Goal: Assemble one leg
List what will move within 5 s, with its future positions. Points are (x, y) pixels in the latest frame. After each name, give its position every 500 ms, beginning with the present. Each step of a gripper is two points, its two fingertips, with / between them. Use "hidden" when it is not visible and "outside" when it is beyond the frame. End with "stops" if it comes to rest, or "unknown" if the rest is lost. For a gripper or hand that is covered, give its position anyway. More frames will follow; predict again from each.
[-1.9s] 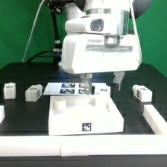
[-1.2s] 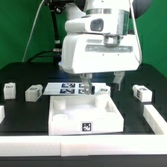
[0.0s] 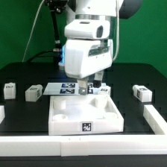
white square tabletop: (85, 115) (85, 115) (85, 115) (85, 115) (85, 115) (85, 115) (85, 115) (85, 116) (86, 118) (88, 120) (101, 121)
gripper: (86, 94)/(96, 88) (81, 94)/(90, 88) (86, 97)/(86, 89) (84, 99)/(84, 90) (83, 101)/(80, 91) (82, 106)/(79, 96) (80, 109)/(78, 98) (79, 104)/(79, 102) (79, 103)/(79, 102) (82, 107)/(82, 106) (101, 109)/(101, 108)

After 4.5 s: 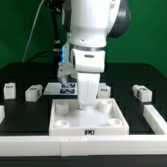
white square tabletop: (88, 120) (101, 121) (114, 123) (119, 123) stops
gripper: (82, 107)/(82, 106) (101, 109)/(101, 108) (110, 111)/(110, 110) (110, 113)/(109, 109) (111, 116)/(108, 106) (115, 99)/(116, 91) (113, 96)/(117, 89) (111, 94)/(129, 90) (130, 90)/(151, 88) (128, 89)/(149, 87) (125, 85)/(145, 85)

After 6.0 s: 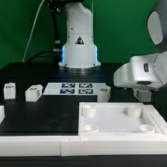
white table leg with tags: (142, 93) (142, 93) (142, 93) (141, 93) (140, 93) (137, 81) (140, 81) (143, 73) (144, 76) (146, 80) (148, 83)
gripper: (130, 89)/(150, 91) (132, 92)/(152, 93) (131, 93)/(151, 94) (137, 93)/(145, 94) (136, 92)/(145, 93) (130, 75)/(140, 76) (136, 81)/(146, 81) (138, 71)/(149, 71) (142, 73)/(153, 73) (139, 78)/(151, 77) (146, 79)/(158, 78)

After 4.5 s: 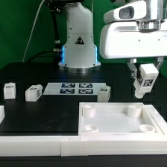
white table leg with tags: (146, 80) (148, 83) (149, 86) (147, 94) (148, 97) (151, 99) (153, 104) (152, 108) (151, 109) (151, 110) (151, 111)
gripper: (139, 78)/(151, 77) (146, 79)/(158, 78) (142, 83)/(154, 82) (139, 92)/(151, 91) (139, 93)/(151, 92) (144, 94)/(157, 94) (146, 99)/(158, 99) (144, 103)/(156, 103) (144, 107)/(156, 106) (143, 108)/(155, 107) (136, 108)/(161, 107)

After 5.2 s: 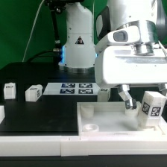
white table leg with tags: (151, 111) (151, 111) (151, 111) (151, 111) (148, 111) (148, 111) (151, 111) (152, 112) stops
gripper: (135, 108)/(162, 107) (137, 98)/(164, 96) (138, 100)/(164, 97) (137, 102)/(165, 99) (145, 102)/(158, 101) (145, 102)/(159, 101) (146, 100)/(161, 104) (147, 99)/(160, 105) (139, 97)/outside (140, 102)/outside (142, 106)/outside

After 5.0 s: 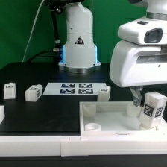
white square tabletop: (120, 122) (120, 122) (119, 122) (119, 122) (121, 123) (121, 123) (121, 123) (121, 123) (121, 123) (120, 122) (116, 122)
white table leg with tags: (152, 112) (152, 112) (151, 112) (149, 113) (151, 113) (151, 113) (151, 114) (151, 114) (151, 114) (150, 114) (145, 114)
gripper: (142, 106)/outside (149, 105)/(161, 103) (146, 105)/(160, 104) (144, 103)/(159, 107) (148, 103)/(157, 108) (145, 101)/(166, 112) (144, 102)/outside (142, 105)/outside (141, 107)/outside (148, 106)/(161, 105) (139, 105)/(155, 108)

